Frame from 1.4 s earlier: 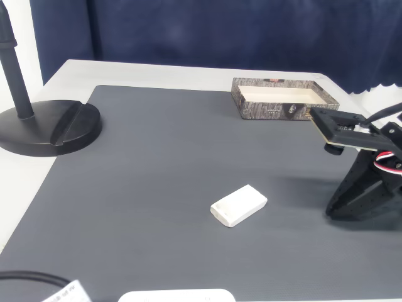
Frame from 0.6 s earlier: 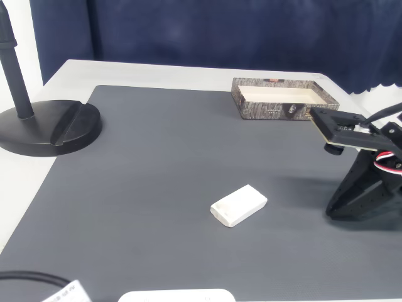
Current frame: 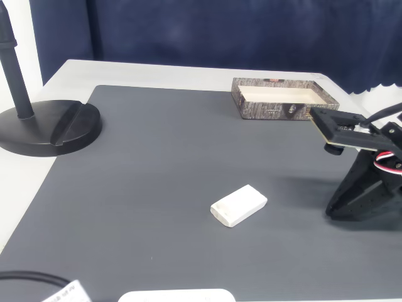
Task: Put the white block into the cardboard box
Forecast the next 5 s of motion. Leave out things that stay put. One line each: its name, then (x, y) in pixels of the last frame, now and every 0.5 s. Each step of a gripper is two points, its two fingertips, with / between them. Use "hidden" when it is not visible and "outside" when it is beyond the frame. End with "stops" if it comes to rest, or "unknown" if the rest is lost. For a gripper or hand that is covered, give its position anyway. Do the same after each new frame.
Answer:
black robot gripper: (327, 213)/(332, 218) (327, 213)/(332, 218) (327, 213)/(332, 218) (327, 213)/(332, 218) (327, 213)/(332, 218) (327, 213)/(332, 218) (327, 213)/(332, 218) (328, 215)/(334, 219) (329, 216)/(335, 221) (339, 218)/(344, 222) (317, 198)/(322, 202)

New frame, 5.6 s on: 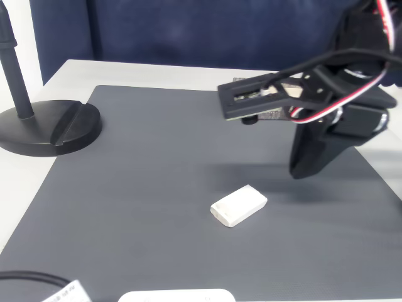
black robot gripper: (291, 173)/(296, 177) (275, 176)/(280, 180) (259, 179)/(264, 182) (243, 182)/(248, 185) (243, 182)/(248, 185) (242, 181)/(248, 185) (238, 181)/(257, 192) (232, 180)/(269, 201) (227, 179)/(280, 209) (225, 184)/(277, 214) (222, 188)/(273, 218)

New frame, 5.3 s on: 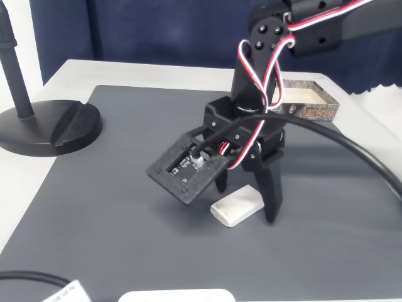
white block: (239, 206) (238, 205) (237, 205) (233, 205) (232, 199) (245, 173) (257, 147) (267, 123) (273, 102) (278, 89) (280, 88)
black robot gripper: (221, 191)/(271, 221) (220, 192)/(263, 219) (220, 193)/(256, 217) (220, 194)/(248, 216) (224, 191)/(245, 210) (237, 166)/(256, 184) (250, 141)/(267, 158) (261, 118)/(276, 134) (270, 97)/(280, 112) (275, 85)/(284, 99) (278, 84)/(285, 96)

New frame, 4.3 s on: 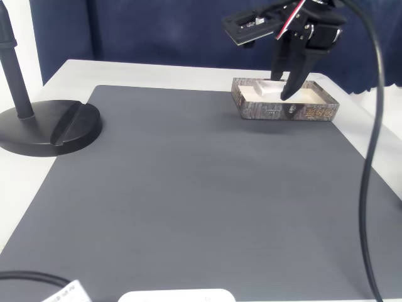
white block: (277, 90) (279, 89) (282, 87) (281, 90) (279, 96) (277, 100) (275, 103) stops
black robot gripper: (274, 85)/(283, 99) (277, 84)/(285, 97) (279, 84)/(286, 95) (279, 87)/(285, 97) (276, 91)/(282, 103) (274, 94)/(280, 106) (272, 92)/(279, 106) (277, 71)/(283, 81) (282, 51)/(287, 57) (286, 41)/(290, 45) (298, 78)/(303, 82)

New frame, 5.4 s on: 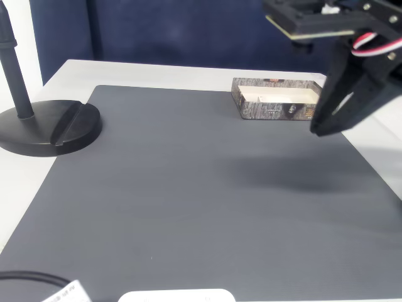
black robot gripper: (312, 130)/(318, 135) (328, 154)/(335, 158) (344, 177)/(352, 182) (361, 200)/(368, 206) (352, 209)/(360, 215) (346, 219)/(353, 224) (342, 229)/(349, 235) (339, 228)/(346, 233) (335, 224)/(342, 229) (332, 220)/(338, 225) (332, 220)/(338, 225)

